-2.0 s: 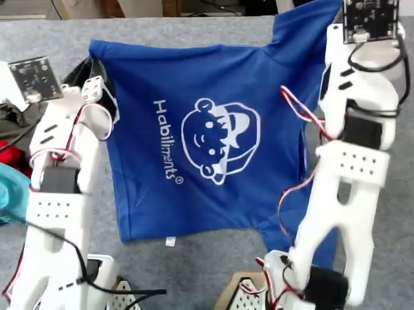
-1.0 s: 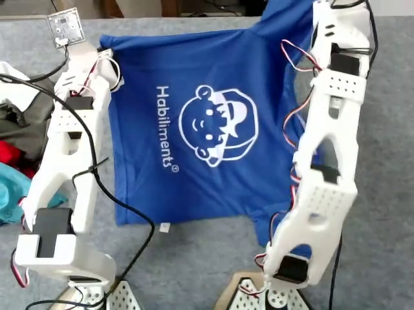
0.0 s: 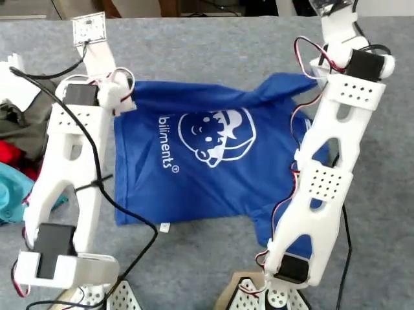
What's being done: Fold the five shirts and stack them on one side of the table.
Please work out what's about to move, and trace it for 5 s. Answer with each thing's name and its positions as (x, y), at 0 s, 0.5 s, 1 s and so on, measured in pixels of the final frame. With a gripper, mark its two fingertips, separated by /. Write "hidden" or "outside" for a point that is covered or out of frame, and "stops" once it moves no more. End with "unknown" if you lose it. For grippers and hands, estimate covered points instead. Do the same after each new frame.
blue printed t-shirt: (226, 156) (233, 167) (231, 173) (231, 178) (232, 181) (231, 183) (231, 185) (231, 185) (230, 183) (231, 181) (231, 180)
left gripper: (125, 104)/(129, 105) (127, 146)/(132, 146) (127, 164)/(131, 164) (122, 181)/(126, 181) (123, 201)/(128, 201) (123, 210)/(130, 210) (122, 208)/(139, 205) (124, 169)/(137, 163) (129, 154)/(138, 153) (129, 152)/(137, 151) (128, 149)/(135, 148)
right gripper: (318, 77)/(322, 76) (347, 92)/(351, 90) (347, 135)/(351, 132) (341, 177)/(345, 175) (338, 206)/(342, 204) (335, 218)/(340, 214) (332, 220)/(345, 211) (301, 169)/(313, 160) (309, 145)/(314, 141) (314, 142)/(319, 137) (319, 138)/(324, 134)

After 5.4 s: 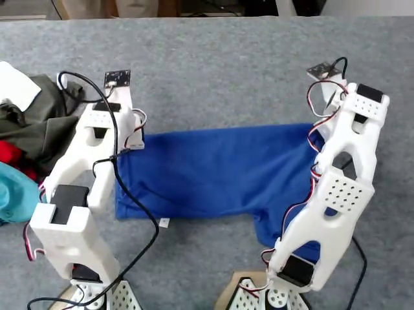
blue printed t-shirt: (232, 178) (232, 178) (232, 178) (231, 178) (225, 177) (222, 176) stops
left gripper: (128, 147)/(135, 147) (124, 140)/(132, 139) (129, 161)/(136, 160) (129, 180)/(136, 180) (119, 174)/(126, 174) (116, 162)/(123, 161) (128, 177)/(136, 176) (118, 197)/(125, 196) (109, 195)/(116, 194) (119, 175)/(127, 175) (124, 164)/(132, 163)
right gripper: (323, 136)/(328, 131) (332, 128)/(338, 124) (338, 143)/(343, 139) (317, 175)/(322, 171) (296, 193)/(301, 188) (301, 184)/(306, 180) (310, 177)/(315, 173) (312, 178)/(317, 173) (313, 178)/(318, 173) (315, 180)/(321, 176) (308, 200)/(312, 194)

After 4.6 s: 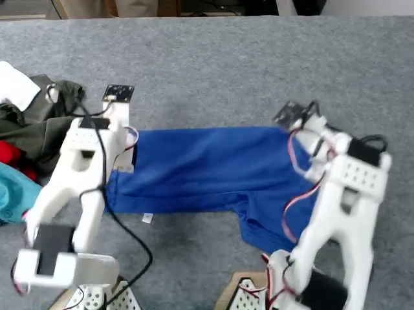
left gripper: (123, 169)/(130, 168) (125, 163)/(132, 162) (127, 156)/(134, 156) (127, 148)/(135, 147) (127, 145)/(135, 144) (127, 145)/(135, 144) (127, 145)/(135, 144) (127, 145)/(135, 144) (127, 144)/(135, 144) (128, 143)/(135, 143) (130, 131)/(137, 130)
right gripper: (316, 181)/(322, 177) (305, 207)/(309, 200) (293, 232)/(297, 222) (291, 233)/(295, 220) (290, 231)/(296, 216) (289, 229)/(293, 219) (289, 230)/(292, 225) (290, 235)/(293, 231) (294, 222)/(299, 215) (299, 200)/(307, 188) (304, 173)/(311, 165)

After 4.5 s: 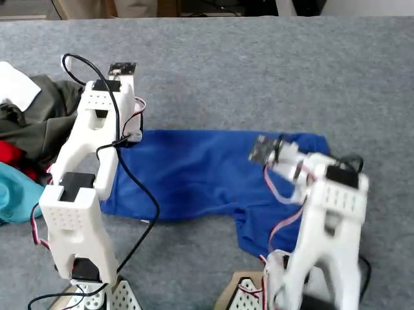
blue printed t-shirt: (223, 182) (224, 171) (225, 160) (226, 150) stops
left gripper: (127, 144)/(135, 143) (130, 132)/(137, 131) (132, 120)/(139, 119) (133, 106)/(140, 106) (132, 95)/(139, 93) (128, 109)/(135, 108) (100, 136)/(107, 134) (97, 158)/(104, 156) (96, 167)/(103, 165) stops
right gripper: (299, 201)/(307, 190) (304, 175)/(311, 166) (309, 149)/(315, 142) (314, 126)/(320, 121) (319, 123)/(324, 118) (306, 156)/(312, 149) (261, 199)/(270, 188) (253, 207)/(264, 195) (250, 209)/(259, 198) (248, 206)/(255, 199) (247, 206)/(252, 201)

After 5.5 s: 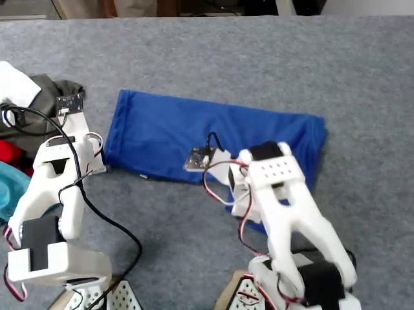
blue printed t-shirt: (224, 150) (224, 150) (224, 150) (223, 154) (223, 146) (220, 142) (218, 138) (217, 134) stops
right gripper: (247, 216)/(256, 206) (244, 227)/(257, 214) (247, 219)/(259, 207) (250, 211)/(254, 207) (261, 180)/(266, 176) (262, 163)/(267, 159) (263, 146)/(267, 142) (264, 132)/(269, 127) (269, 129)/(277, 123) (274, 127)/(284, 118) (282, 124)/(292, 116)

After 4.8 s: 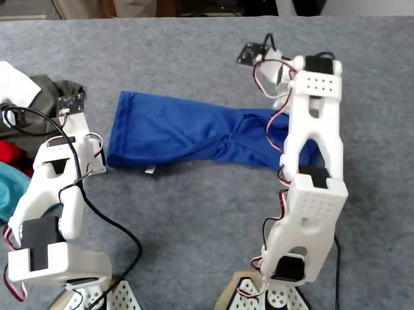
blue printed t-shirt: (217, 134) (217, 134) (217, 134) (217, 134) (217, 135) (216, 137) (215, 141) (214, 144) (213, 146) stops
left gripper: (96, 167)/(103, 165) (96, 167)/(103, 165) (96, 167)/(103, 165) (98, 167)/(105, 165) (125, 164)/(132, 163) (150, 164)/(157, 164) (146, 169)/(153, 169) (142, 174)/(150, 174) (134, 165)/(141, 165) (122, 147)/(129, 146) (115, 136)/(122, 135)
right gripper: (281, 118)/(292, 109) (283, 134)/(293, 125) (284, 131)/(292, 124) (286, 135)/(293, 128) (280, 151)/(287, 144) (275, 163)/(282, 156) (279, 161)/(286, 154) (283, 159)/(290, 152) (290, 155)/(298, 148) (300, 149)/(307, 142) (306, 145)/(313, 138)

